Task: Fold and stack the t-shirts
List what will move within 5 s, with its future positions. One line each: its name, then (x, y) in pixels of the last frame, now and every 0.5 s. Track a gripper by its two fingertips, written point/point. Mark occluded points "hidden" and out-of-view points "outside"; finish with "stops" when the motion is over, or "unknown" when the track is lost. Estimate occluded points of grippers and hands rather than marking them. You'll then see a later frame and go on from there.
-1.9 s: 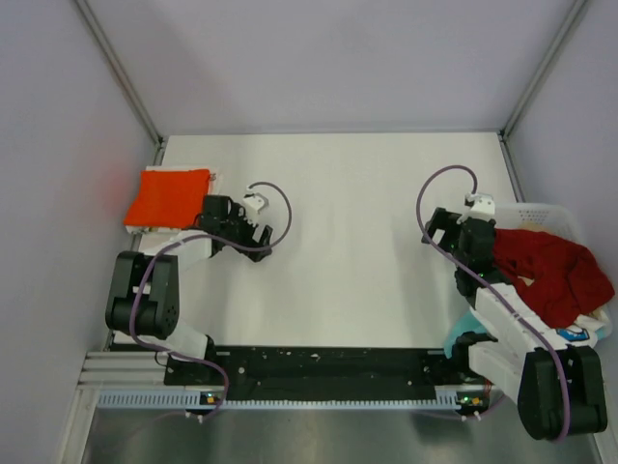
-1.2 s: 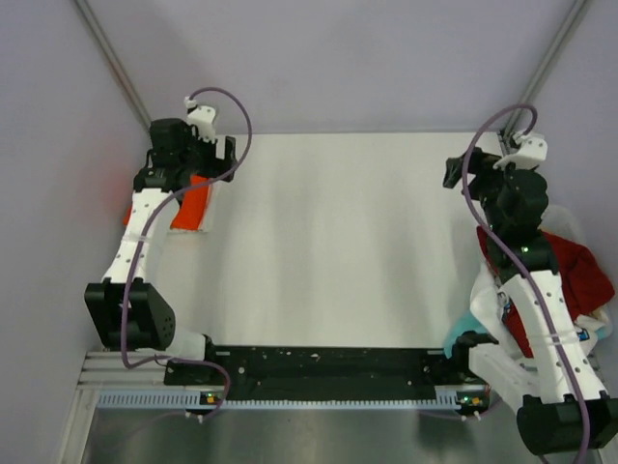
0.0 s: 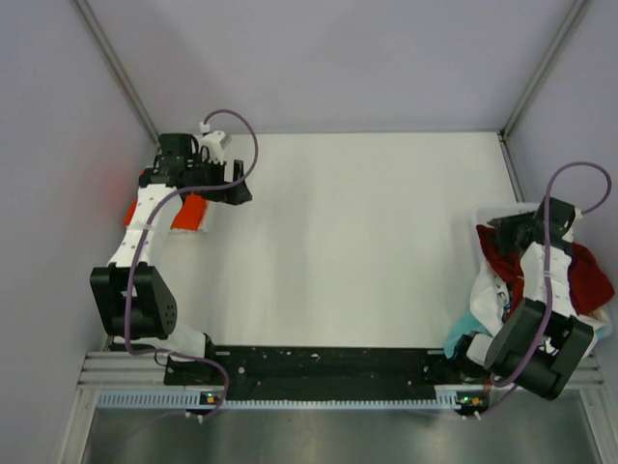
dark red t-shirt: (543, 277) (543, 276) (548, 237) (452, 186) (333, 208) (306, 218) (284, 234) (275, 241) (277, 227) (297, 226) (313, 219)
robot's left gripper: (224, 191)/(251, 197) (225, 193)/(251, 198) (221, 192)/(248, 197) (209, 191)/(238, 195) (175, 193)/(207, 193) (173, 179)/(205, 180) (159, 181)/(189, 182) (226, 255)/(244, 273) (221, 253)/(221, 253) (199, 195)/(199, 195) (219, 201)/(219, 201)
robot's right gripper: (491, 224)/(493, 236) (504, 224)/(505, 225) (588, 132)/(588, 133) (381, 46)/(382, 46) (298, 167)/(299, 166) (250, 186)/(250, 185) (259, 235)/(272, 212) (288, 233)/(302, 224) (330, 207)/(331, 207) (388, 184)/(389, 184) (412, 172)/(413, 172)

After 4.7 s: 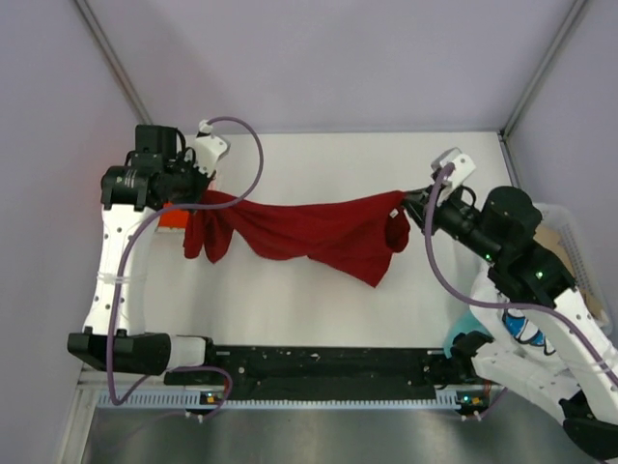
dark red t-shirt: (304, 229) (318, 214) (330, 200) (330, 200) (333, 196) (341, 188) (347, 204) (318, 205) (327, 128) (329, 178) (325, 232)
robot's left gripper: (199, 198)/(199, 198) (228, 187)/(233, 192) (231, 197)/(242, 209) (238, 254)/(246, 269) (231, 247)/(231, 247) (183, 161)/(183, 161) (139, 143)/(139, 143) (179, 120)/(179, 120) (159, 73)/(159, 73) (199, 225)/(199, 225) (199, 270)/(199, 270)
robot's right gripper: (398, 194)/(399, 193) (419, 152)/(422, 152) (416, 189)/(443, 189) (411, 221)/(433, 222) (413, 223)/(414, 223) (463, 144)/(464, 145) (501, 139)/(502, 139) (428, 71)/(429, 71) (483, 37)/(484, 37) (421, 239)/(422, 239) (408, 288)/(409, 289)

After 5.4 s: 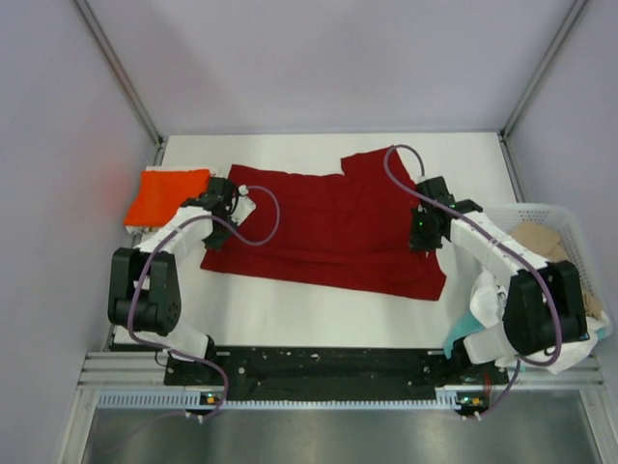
dark red t-shirt: (328, 229) (328, 225) (331, 220) (331, 220) (330, 222) (326, 233) (329, 251) stops
robot's left gripper: (209, 245)/(209, 245) (210, 247)/(210, 247) (197, 199)/(208, 205) (216, 236)/(222, 244) (224, 260)/(224, 260) (214, 276)/(214, 276) (216, 297)/(220, 303) (323, 263)/(323, 272) (352, 280)/(352, 284) (355, 267)/(355, 273) (356, 270)/(356, 277)
robot's right gripper: (413, 248)/(414, 248) (415, 240)/(416, 240) (407, 224)/(424, 224) (420, 249)/(441, 252) (425, 278)/(433, 280) (429, 285)/(430, 286) (425, 291)/(444, 301) (415, 269)/(428, 272) (417, 269)/(420, 270) (419, 269)/(420, 269) (420, 261)/(420, 261)

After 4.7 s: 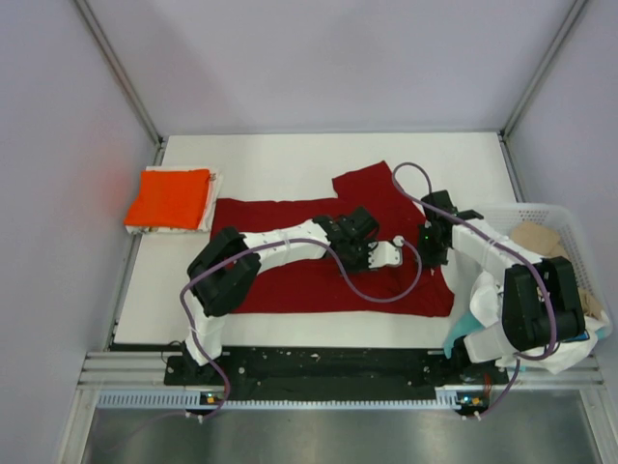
robot's left gripper: (355, 267)/(355, 274) (365, 266)/(365, 275) (373, 269)/(374, 271) (366, 258)/(366, 258) (352, 243)/(352, 243) (353, 247)/(353, 247) (353, 245)/(353, 245) (337, 231)/(342, 234) (296, 218)/(310, 237) (217, 294)/(225, 312) (217, 306)/(217, 306)
robot's right gripper: (419, 266)/(420, 266) (416, 252)/(417, 252) (408, 243)/(409, 243) (404, 230)/(424, 235) (407, 264)/(408, 264) (394, 272)/(395, 272) (392, 242)/(393, 242) (381, 213)/(381, 213) (412, 241)/(443, 248) (434, 277)/(457, 294) (443, 285)/(443, 286)

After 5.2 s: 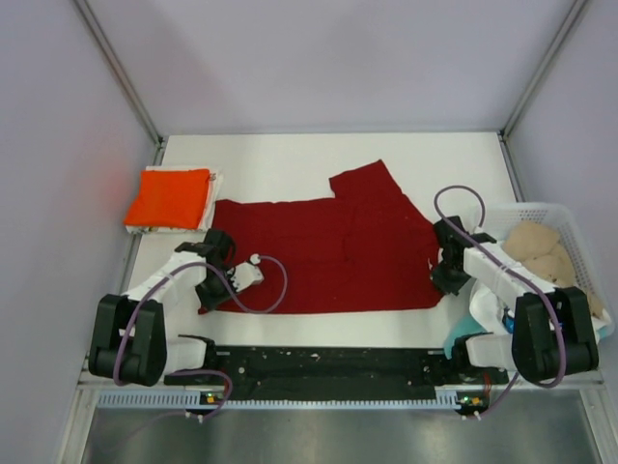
dark red t-shirt: (328, 249) (323, 274) (324, 280) (324, 280) (324, 280) (324, 280) (324, 280) (324, 281) (323, 296) (322, 301) (322, 304)
robot's left gripper: (212, 310)/(212, 310) (201, 322)/(202, 323) (205, 259)/(218, 280) (211, 241)/(228, 256) (213, 209)/(226, 220) (218, 205)/(227, 218) (222, 215)/(226, 223) (221, 227)/(221, 227) (209, 251)/(209, 251) (207, 264)/(207, 264) (202, 258)/(202, 258)
robot's right gripper: (441, 293)/(441, 293) (436, 329)/(436, 330) (422, 297)/(445, 316) (438, 246)/(454, 259) (404, 196)/(425, 202) (387, 187)/(397, 189) (381, 190)/(382, 190) (396, 203)/(397, 203) (412, 249)/(413, 249) (433, 284)/(434, 284) (439, 291)/(440, 291)

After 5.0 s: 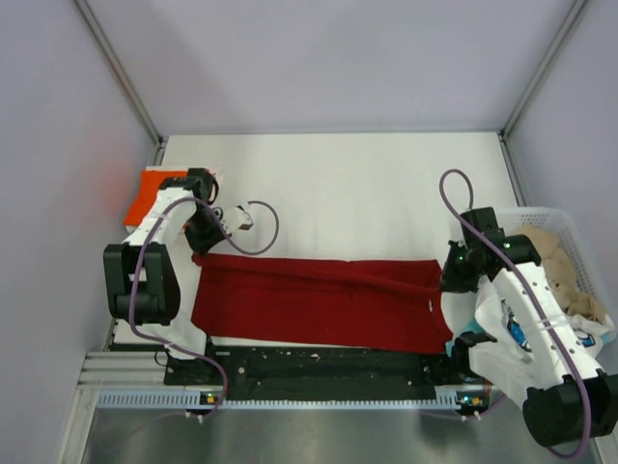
dark red t-shirt: (322, 304) (322, 304) (322, 304) (321, 304) (319, 305) (319, 305) (319, 305) (321, 299) (314, 267) (314, 265) (340, 233)
robot's left gripper: (202, 256)/(202, 256) (195, 271)/(198, 282) (229, 250)/(232, 260) (233, 271)/(238, 279) (231, 268)/(236, 277) (234, 264)/(240, 272) (251, 261)/(255, 271) (229, 273)/(234, 280) (220, 273)/(226, 280) (212, 271)/(219, 278) (237, 266)/(244, 274)
robot's right gripper: (440, 288)/(441, 288) (423, 317)/(437, 324) (403, 274)/(403, 274) (378, 284)/(378, 284) (367, 302)/(367, 301) (352, 323)/(352, 322) (373, 300)/(374, 299) (412, 279)/(413, 279) (400, 191)/(401, 191) (413, 240)/(413, 241) (406, 170)/(406, 171)

